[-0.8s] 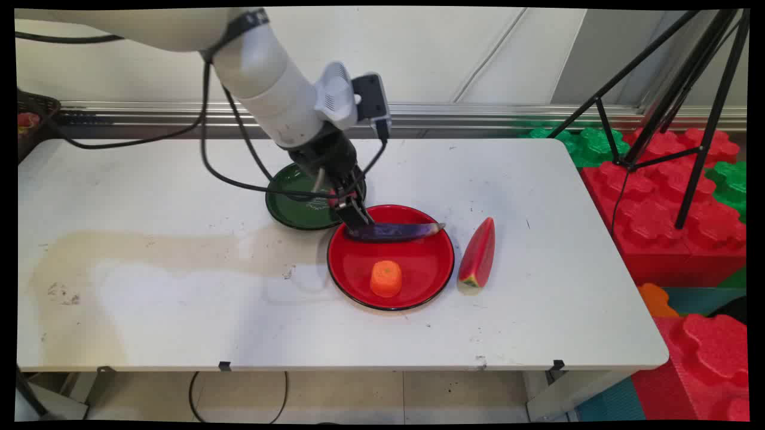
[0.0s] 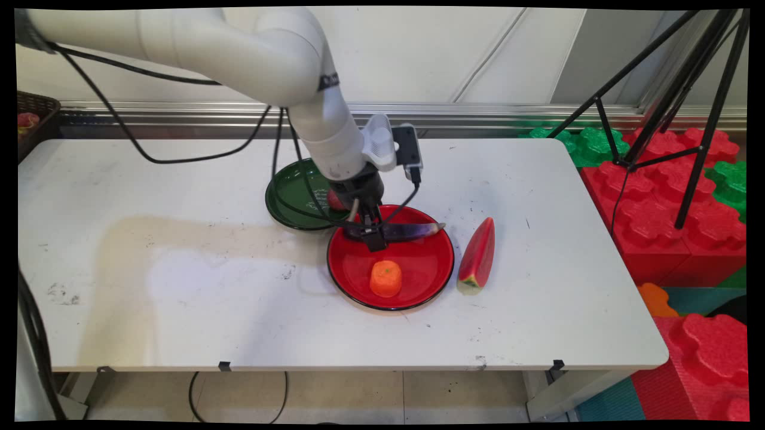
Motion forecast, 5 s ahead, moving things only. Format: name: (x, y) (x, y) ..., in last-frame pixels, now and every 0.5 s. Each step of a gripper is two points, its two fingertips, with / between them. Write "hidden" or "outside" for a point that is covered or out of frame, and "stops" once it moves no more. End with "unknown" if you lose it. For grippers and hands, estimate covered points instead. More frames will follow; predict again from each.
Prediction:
purple eggplant: (393, 232) (393, 232) (393, 232) (393, 226) (384, 203) (348, 173) (314, 145) (286, 120) (280, 121) (287, 142) (299, 159)
robot gripper: (378, 250)/(378, 225) (382, 252)/(382, 225) (386, 251)/(385, 226) (384, 235)/(384, 222) (376, 213)/(375, 199) (340, 182)/(341, 169) (310, 155)/(308, 142) (288, 130)/(281, 118) (285, 131)/(277, 117) (292, 150)/(285, 138) (302, 165)/(296, 153)

